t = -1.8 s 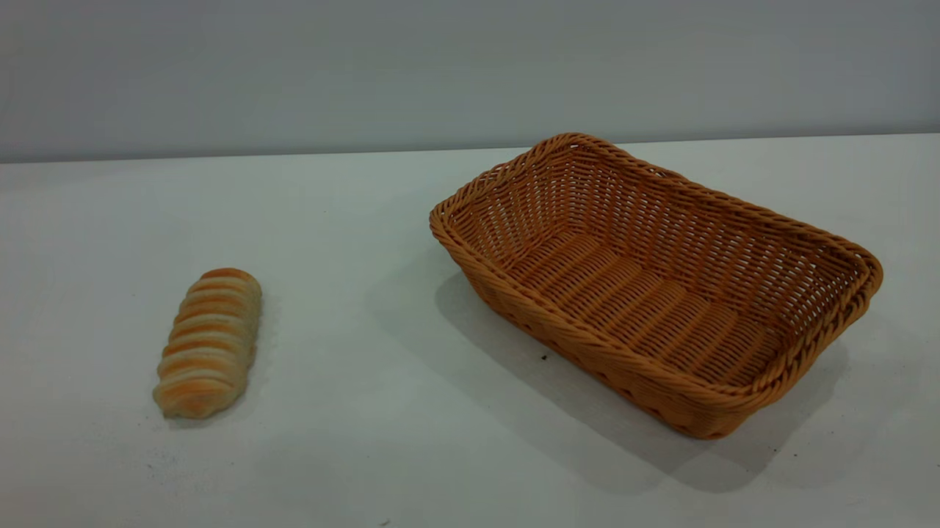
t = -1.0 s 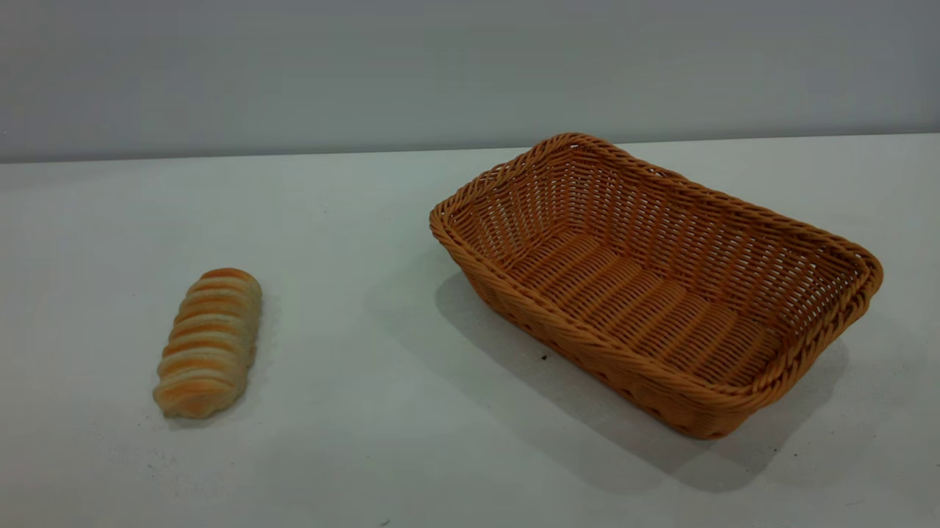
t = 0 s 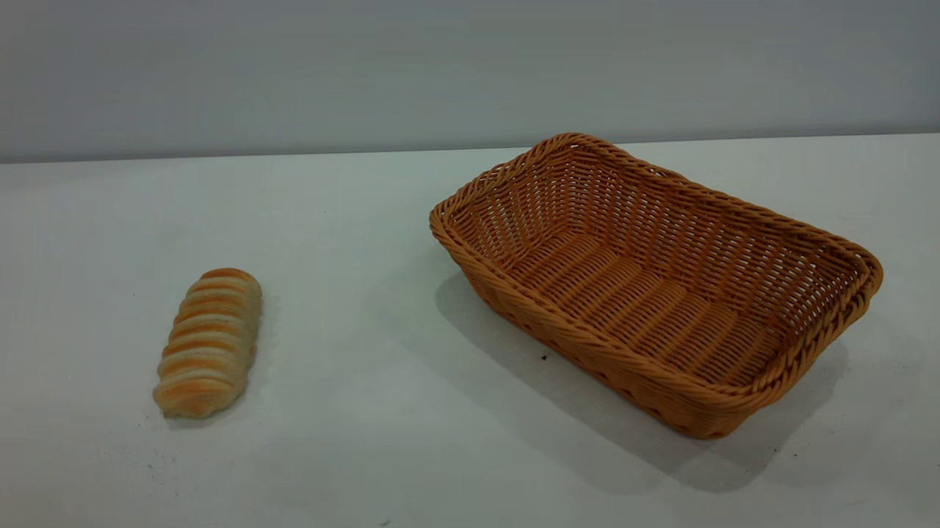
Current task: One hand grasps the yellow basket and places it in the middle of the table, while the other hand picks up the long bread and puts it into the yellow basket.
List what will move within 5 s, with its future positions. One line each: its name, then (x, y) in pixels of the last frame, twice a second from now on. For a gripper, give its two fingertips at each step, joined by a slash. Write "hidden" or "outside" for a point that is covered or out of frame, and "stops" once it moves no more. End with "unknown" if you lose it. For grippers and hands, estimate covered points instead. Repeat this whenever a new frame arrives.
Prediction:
robot's right gripper: outside outside outside outside (895, 62)/outside (855, 182)/(925, 207) (891, 224)/outside (843, 283)/(917, 317) (792, 289)/(857, 327) (771, 323)/(833, 360) (757, 356)/(811, 390)

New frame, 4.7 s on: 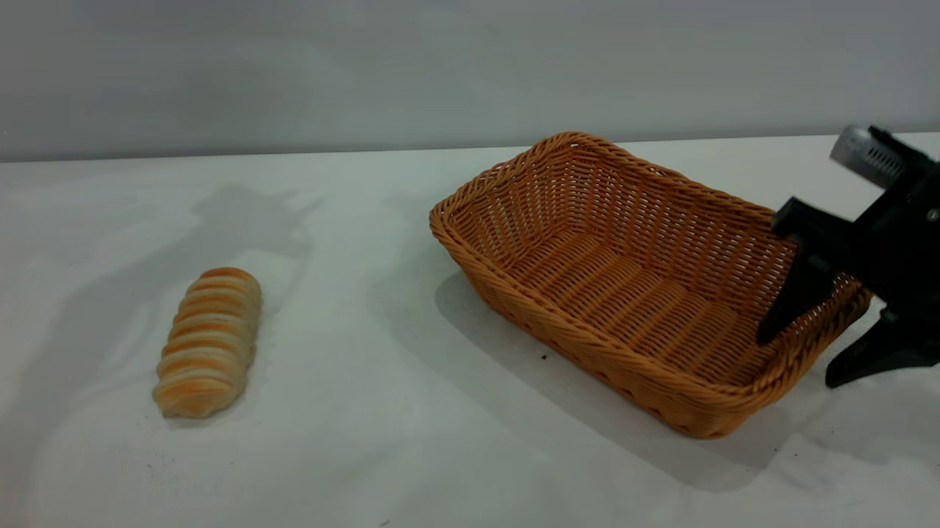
woven wicker basket: (655, 285) (637, 292) (620, 300) (574, 291) (519, 277) (471, 269) (448, 286) (441, 294) stops
robot's left gripper: outside outside outside outside outside outside outside outside outside outside (236, 118)/(261, 115)
robot's right gripper: (764, 339)/(823, 375) (761, 366)/(802, 391) (778, 367)/(783, 370) (731, 235)/(735, 237) (655, 286)/(660, 288) (622, 278)/(627, 280) (602, 304)/(607, 305) (585, 297)/(624, 307) (590, 256)/(644, 266) (715, 25)/(775, 26) outside

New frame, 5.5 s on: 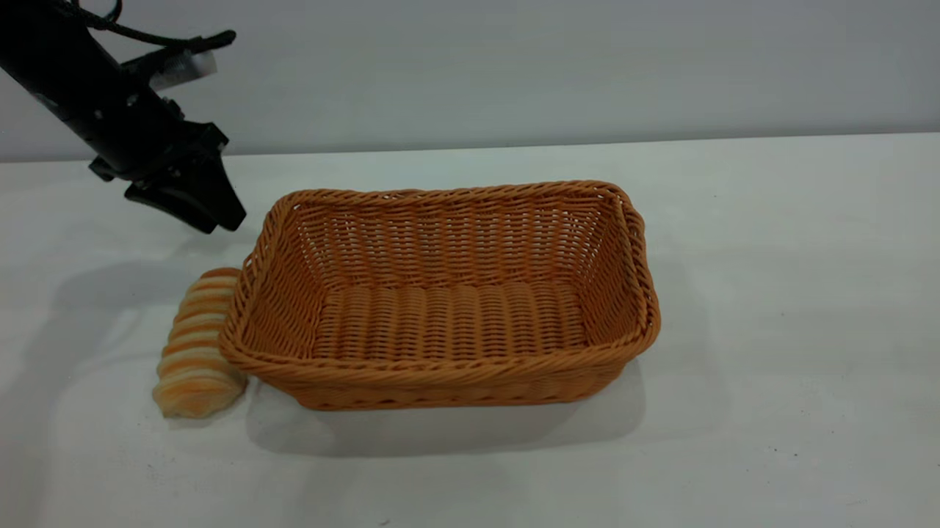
long ridged bread: (209, 343) (207, 347) (197, 351) (205, 292) (232, 191) (331, 152) (436, 246) (473, 292) stops
robot's left gripper: (216, 224)/(241, 222) (204, 283)/(229, 280) (203, 304)/(215, 304) (169, 239)/(172, 239) (196, 108)/(198, 108) (350, 65)/(352, 65) (448, 153)/(455, 155) (444, 117)/(480, 128) outside outside outside

